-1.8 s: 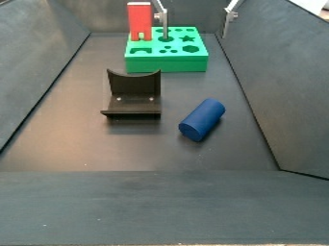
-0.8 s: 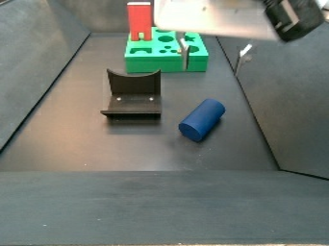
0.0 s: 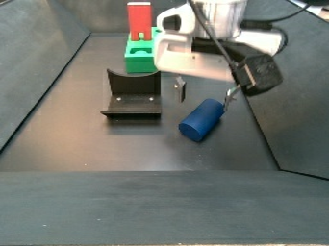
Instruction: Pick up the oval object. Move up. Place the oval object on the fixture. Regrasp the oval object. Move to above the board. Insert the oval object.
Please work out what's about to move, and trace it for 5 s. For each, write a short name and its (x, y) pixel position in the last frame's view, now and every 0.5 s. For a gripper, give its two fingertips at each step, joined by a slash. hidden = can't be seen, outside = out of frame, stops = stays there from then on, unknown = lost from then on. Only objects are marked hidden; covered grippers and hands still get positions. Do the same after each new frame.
blue oval peg: (202, 120) (201, 120) (201, 118) (201, 117) (202, 113) (204, 97) (207, 75) (200, 51) (191, 27) (179, 6) (155, 2)
gripper: (184, 101)/(221, 109) (183, 111)/(219, 119) (192, 111)/(208, 115) (196, 110)/(212, 114) (196, 107)/(212, 111) (198, 91)/(216, 95) (200, 71)/(219, 74) (205, 45)/(225, 49) (190, 21)/(212, 24) (166, 6)/(187, 9) (147, 1)/(168, 4)

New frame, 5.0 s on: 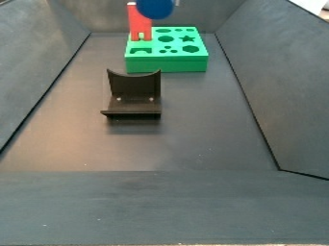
blue oval peg: (155, 2) (142, 23) (129, 28) (132, 28) (134, 55) (135, 77) (134, 86) stops
gripper: (147, 1)/(168, 4) (133, 21)/(153, 24) (120, 23)/(140, 25) (122, 22)/(142, 23) (124, 38)/(143, 38) (125, 71)/(141, 70) (124, 79)/(141, 79) (114, 76)/(150, 76) (108, 49)/(148, 50) (105, 20)/(147, 21) (108, 6)/(150, 5)

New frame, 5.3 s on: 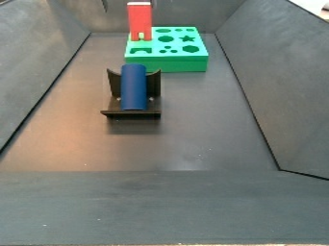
blue oval peg: (134, 87) (134, 87) (134, 87) (134, 87) (134, 87) (134, 87) (134, 87) (134, 86) (133, 76) (130, 48) (127, 18)
gripper: (107, 8)/(150, 5) (107, 11)/(150, 6) (107, 10)/(152, 6) (107, 8)/(153, 6) (106, 6)/(153, 3) (113, 34)/(156, 29) (117, 66)/(156, 60) (118, 84)/(154, 80) (126, 72)/(143, 70) (121, 43)/(140, 42) (117, 10)/(138, 10)

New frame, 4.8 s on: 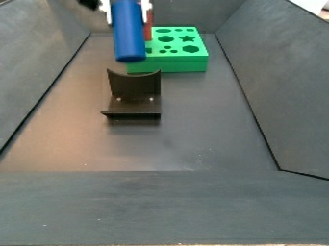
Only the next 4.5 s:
blue oval peg: (128, 31) (126, 0) hidden hidden hidden hidden hidden hidden (160, 0) (161, 8)
gripper: (118, 23)/(139, 22) outside outside outside outside outside outside outside outside (154, 4)/(165, 4)

